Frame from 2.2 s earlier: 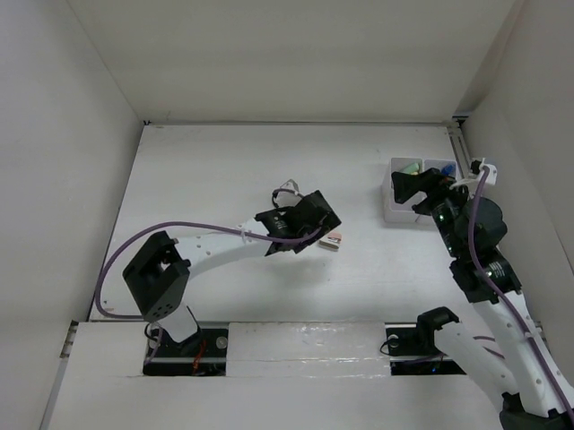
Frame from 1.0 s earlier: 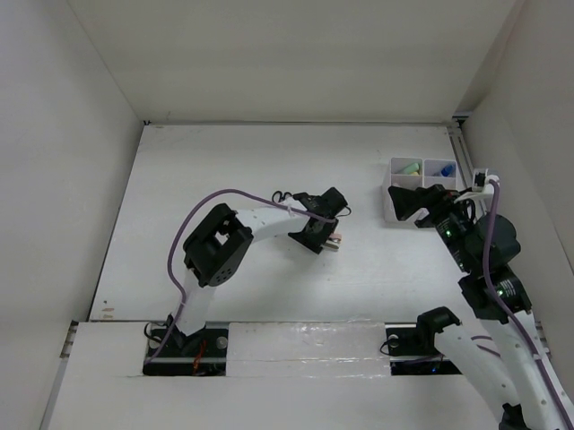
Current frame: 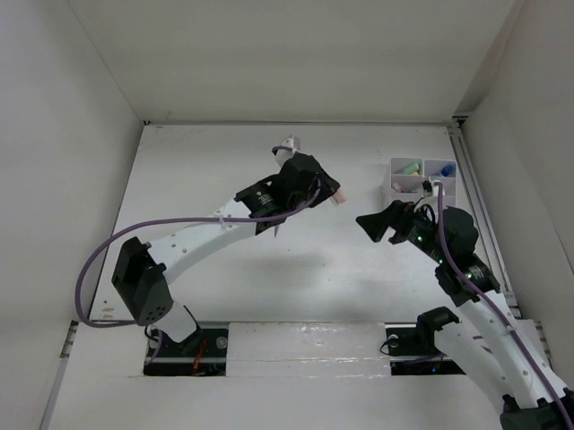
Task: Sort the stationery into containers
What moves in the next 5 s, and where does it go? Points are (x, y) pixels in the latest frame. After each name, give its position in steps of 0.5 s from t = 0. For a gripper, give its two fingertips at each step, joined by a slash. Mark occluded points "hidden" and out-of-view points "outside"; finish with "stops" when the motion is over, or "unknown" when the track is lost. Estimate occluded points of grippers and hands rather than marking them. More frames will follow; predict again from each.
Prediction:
small pink stapler: (335, 194) (343, 208) (348, 210) (349, 210) (346, 210) (383, 195) hidden hidden (410, 201) stops
robot's left gripper: (330, 189)/(336, 185) (339, 202)/(346, 199) (345, 203)/(351, 200) (347, 202)/(354, 199) (334, 206)/(360, 191) (275, 193)/(299, 172) (258, 203)/(285, 183) (255, 207)/(284, 190) stops
robot's right gripper: (357, 218)/(378, 214) (350, 218)/(366, 212) (348, 212)/(360, 207) (345, 209)/(349, 207) (340, 213)/(344, 211) (372, 194)/(378, 197) (402, 196)/(407, 203) (407, 199)/(410, 206) (409, 195)/(412, 202) (407, 192)/(409, 200) (408, 198)/(410, 205)

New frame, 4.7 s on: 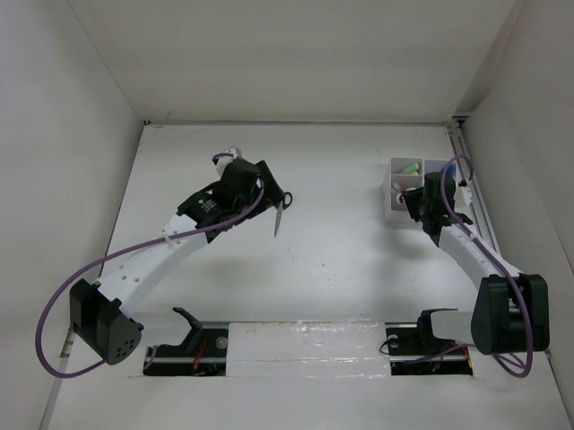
black-handled scissors: (280, 210) (280, 210) (280, 210) (280, 210) (280, 210) (280, 210) (279, 207) (282, 205) (300, 208) (317, 213) (317, 217)
robot's left gripper: (252, 209)/(282, 193) (254, 209)/(284, 194) (255, 208)/(286, 193) (260, 203)/(290, 192) (243, 198)/(272, 191) (257, 197)/(279, 194) (262, 196)/(271, 194) (267, 194)/(268, 193) (284, 191)/(285, 191) (303, 196)/(304, 196) (305, 200)/(306, 200)
robot's right gripper: (407, 193)/(409, 200) (411, 197)/(413, 204) (408, 196)/(412, 209) (400, 179)/(409, 200) (351, 193)/(370, 199) (345, 212)/(364, 212) (345, 217)/(364, 215) (345, 219)/(364, 218) (334, 236)/(350, 224) (319, 231)/(332, 223) (310, 208)/(317, 205)

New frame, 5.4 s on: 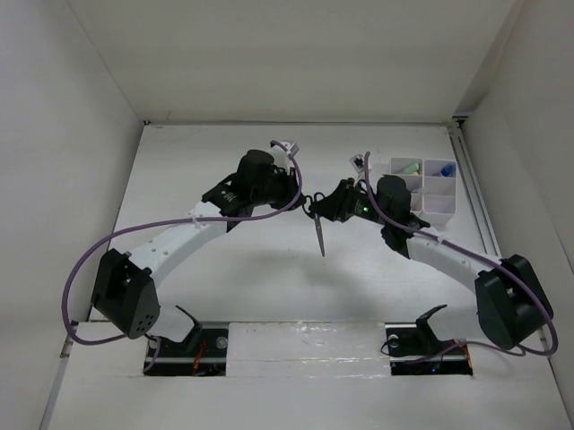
black-handled scissors: (317, 219) (332, 207) (371, 181) hidden (453, 189) (454, 192) (452, 196) (449, 199) (448, 200) (450, 204) hidden
robot's left gripper: (304, 199)/(306, 200) (285, 193)/(314, 198) (243, 196)/(277, 193) (231, 220)/(265, 218) (232, 220)/(266, 218) (234, 220)/(268, 220) stops
robot's right gripper: (309, 207)/(313, 205) (311, 205)/(312, 204) (393, 158)/(396, 159) (467, 160)/(468, 163) (484, 180)/(485, 183) (484, 183)/(485, 185) (479, 189)/(481, 192) (473, 187)/(474, 189) (469, 192)/(470, 194) (467, 191)/(469, 194) (457, 192)/(464, 204)

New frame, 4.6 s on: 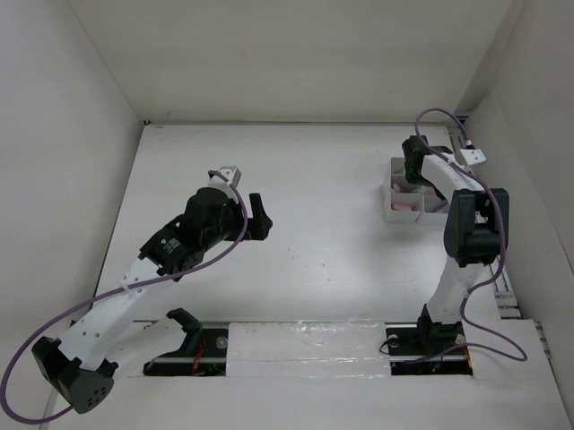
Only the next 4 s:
robot's left gripper: (238, 220)/(271, 222) (238, 220)/(271, 222) (235, 219)/(268, 220) (198, 215)/(233, 205) (173, 223)/(207, 206) (168, 235)/(200, 218) (170, 239)/(201, 223) stops
robot's right gripper: (464, 190)/(467, 195) (453, 184)/(462, 199) (448, 150)/(468, 177) (387, 179)/(421, 190) (395, 222)/(424, 226) (393, 234)/(421, 234) (398, 236)/(425, 236) (402, 238)/(430, 238) (404, 237)/(432, 238)

